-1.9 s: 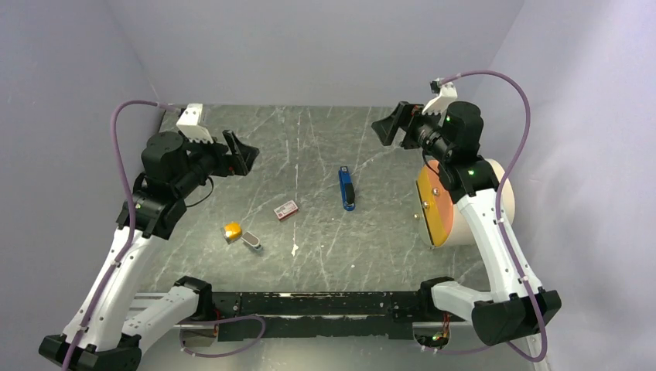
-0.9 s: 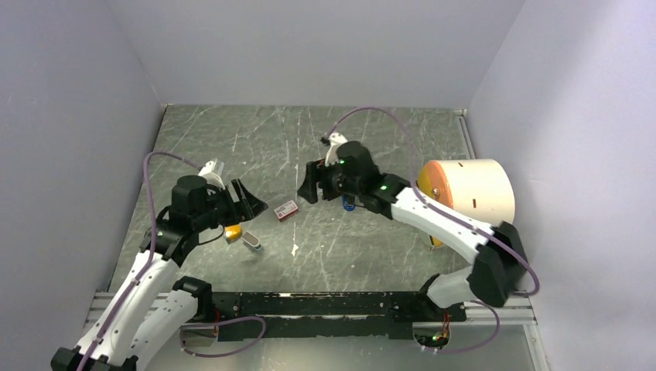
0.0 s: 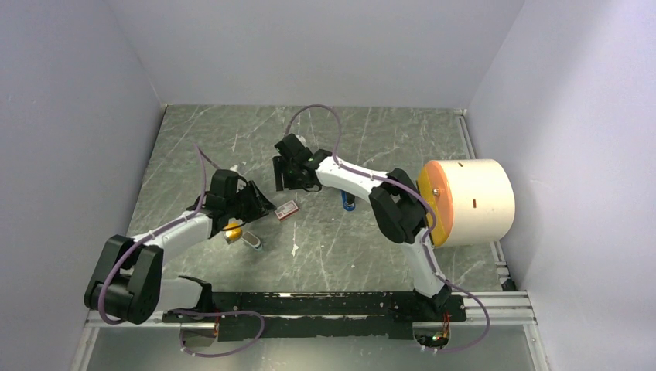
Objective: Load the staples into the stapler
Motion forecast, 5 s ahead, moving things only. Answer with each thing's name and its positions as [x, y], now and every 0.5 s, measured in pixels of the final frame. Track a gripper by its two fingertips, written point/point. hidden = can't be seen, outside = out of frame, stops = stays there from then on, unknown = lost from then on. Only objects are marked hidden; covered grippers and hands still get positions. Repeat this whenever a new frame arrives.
robot's left gripper: [268, 212]/[275, 208] [269, 213]/[277, 208] [267, 215]/[277, 209] [270, 214]/[277, 210] [264, 210]/[274, 204] [260, 209]/[267, 204] [266, 214]/[273, 209] [268, 216]/[275, 211] [276, 214]/[278, 212] stops
robot's right gripper: [279, 189]/[297, 187] [285, 192]/[302, 189] [290, 200]/[307, 195] [296, 204]/[312, 196] [285, 214]/[292, 197] [285, 224]/[286, 208] stops

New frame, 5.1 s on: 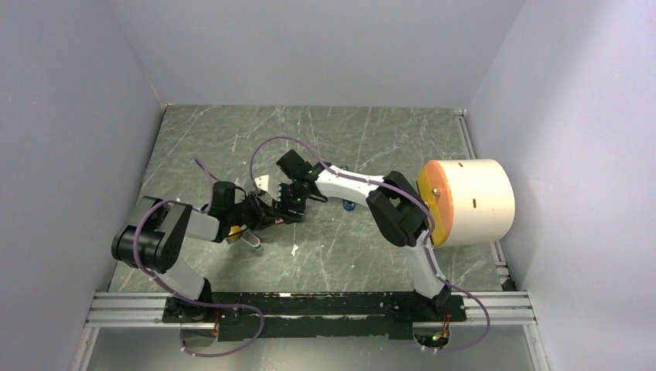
robot's left gripper: [280, 219]/[283, 216] [277, 219]/[283, 213] [280, 215]/[284, 211] [283, 204]/[289, 198] [282, 205]/[287, 201] [281, 206]/[287, 201] [281, 207]/[285, 204] [280, 207]/[282, 206] stops
robot's right gripper: [286, 223]/[287, 207] [284, 203]/[293, 185] [296, 211]/[306, 196] [301, 203]/[305, 184] [301, 218]/[304, 199] [302, 221]/[305, 204] [300, 217]/[303, 202] [300, 215]/[301, 206] [301, 215]/[302, 206] [306, 216]/[307, 207] [315, 217]/[315, 206]

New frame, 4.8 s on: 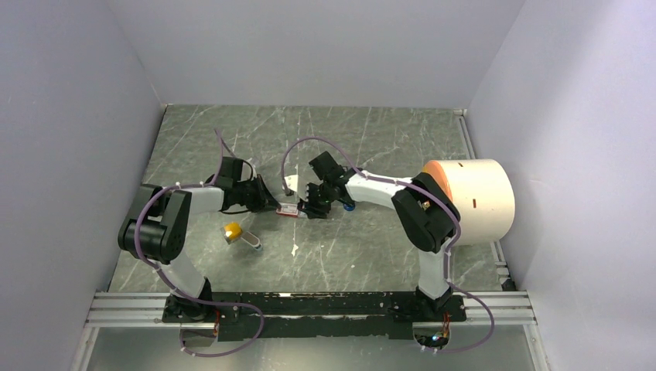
grey inner tray of staples: [296, 211] [302, 209] [303, 209] [303, 209] [303, 209] [303, 209] [303, 209] [303, 209] [303, 209] [308, 211] [311, 212]
robot's left gripper: [279, 207]/[280, 207] [274, 206]/[276, 205] [267, 206]/[281, 199] [264, 205]/[275, 200] [272, 212]/[279, 208] [272, 210]/[278, 207] [271, 208]/[280, 204] [272, 209]/[277, 207] [273, 206]/[274, 206] [270, 205]/[270, 205] [255, 203]/[267, 198]
robot's right gripper: [310, 217]/[310, 207] [317, 217]/[318, 204] [310, 215]/[316, 200] [305, 176]/[322, 171] [306, 206]/[324, 202] [314, 207]/[322, 205] [308, 207]/[322, 205] [313, 208]/[319, 207] [317, 207]/[318, 206] [323, 209]/[323, 209] [321, 208]/[331, 206]

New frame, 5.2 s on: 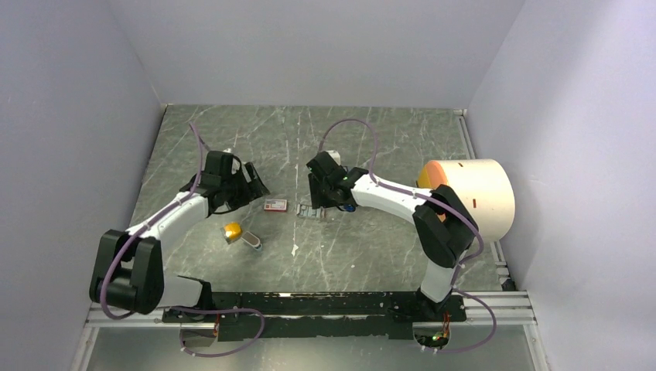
blue and black stapler: [346, 189] [346, 189] [346, 189] [346, 189] [346, 189] [346, 189] [346, 189] [346, 189] [345, 195] [343, 200] [338, 199]
robot's left gripper: [248, 202]/[268, 193] [240, 207]/[261, 197] [239, 210]/[260, 202] [241, 211]/[261, 203] [256, 194]/[276, 188] [271, 191]/[291, 186] [280, 196]/[303, 193] [288, 197]/[311, 196] [300, 205]/[318, 204] [325, 218]/[339, 217] [331, 219]/[336, 218]
robot's right gripper: [315, 204]/[331, 202] [308, 222]/[331, 217] [308, 218]/[325, 216] [306, 208]/[319, 208] [325, 181]/[346, 182] [339, 195]/[357, 194] [345, 194]/[354, 194] [346, 197]/[355, 197] [346, 203]/[354, 204] [343, 209]/[350, 211] [339, 209]/[345, 212]

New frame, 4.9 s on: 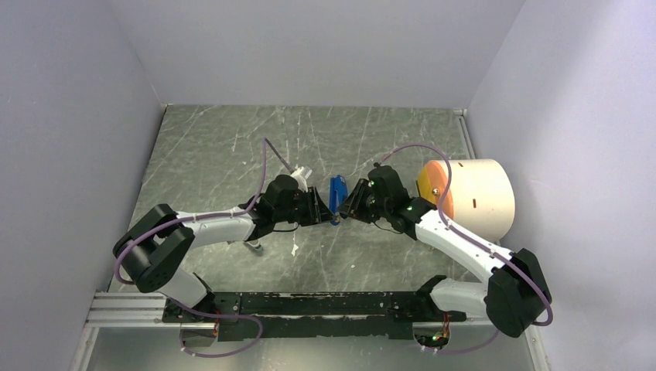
blue and black stapler: [338, 200] [341, 195] [344, 186] [345, 182] [346, 182] [349, 182] [350, 182] [350, 183] [344, 188] [343, 190] [337, 191]
robot's right gripper: [339, 209]/[346, 212] [340, 207]/[347, 211] [358, 187]/[365, 190] [369, 160]/[377, 164] [369, 146]/[378, 150] [369, 145]/[381, 151] [359, 151]/[378, 162] [358, 158]/[376, 170] [362, 159]/[374, 167] [353, 156]/[372, 168] [343, 171]/[362, 183]

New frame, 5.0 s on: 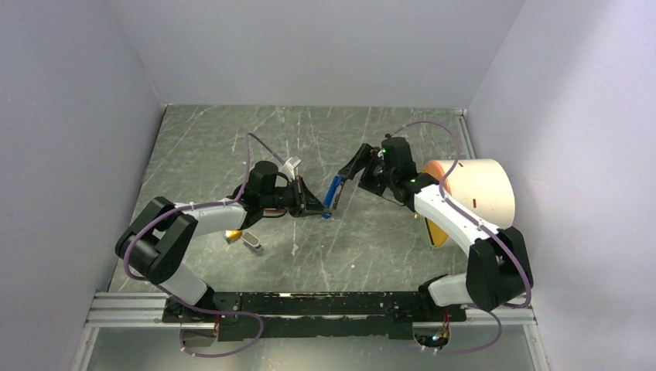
robot's left gripper: [328, 211]/[328, 211] [328, 213]/[328, 212] [328, 213]/[328, 213] [327, 217]/[328, 216] [327, 219]/[331, 217] [317, 216]/[326, 213] [307, 212]/[320, 210] [303, 214]/[316, 212] [296, 212]/[310, 209] [262, 162]/[280, 161] [211, 156]/[236, 153]
robot's right gripper: [340, 172]/[358, 183] [332, 181]/[347, 190] [336, 183]/[347, 191] [336, 187]/[343, 193] [338, 189]/[343, 193] [347, 184]/[353, 186] [341, 185]/[347, 185] [337, 190]/[344, 189] [334, 187]/[348, 185] [314, 181]/[332, 178] [258, 232]/[276, 222]

